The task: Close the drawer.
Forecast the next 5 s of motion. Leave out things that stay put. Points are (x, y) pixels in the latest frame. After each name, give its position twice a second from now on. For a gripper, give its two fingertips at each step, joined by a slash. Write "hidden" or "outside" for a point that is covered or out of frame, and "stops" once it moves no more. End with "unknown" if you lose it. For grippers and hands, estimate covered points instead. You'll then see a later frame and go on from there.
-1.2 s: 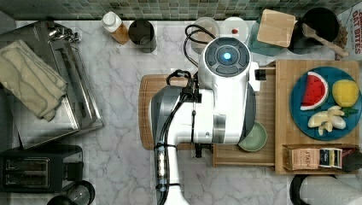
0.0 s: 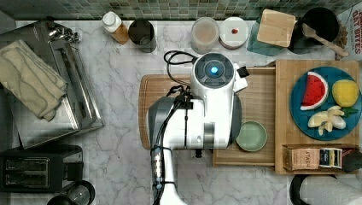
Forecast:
wooden drawer with black handle: (243, 116) (243, 116) (243, 116) (243, 116) (243, 116) (243, 116) (247, 116) (262, 116) (284, 116) (298, 116) (304, 116)
small green bowl: (251, 136) (251, 136) (251, 136) (251, 136) (251, 136) (251, 136) (254, 136) (269, 136) (280, 136) hidden hidden
gripper: (207, 103)/(202, 102) (186, 105)/(180, 104) (167, 104)/(162, 103) (168, 100)/(164, 100) (173, 100)/(168, 99) (180, 104)/(176, 104) (195, 104)/(190, 104) (211, 105)/(206, 105) (236, 106)/(231, 107) (256, 105)/(251, 106) (255, 105)/(251, 106)

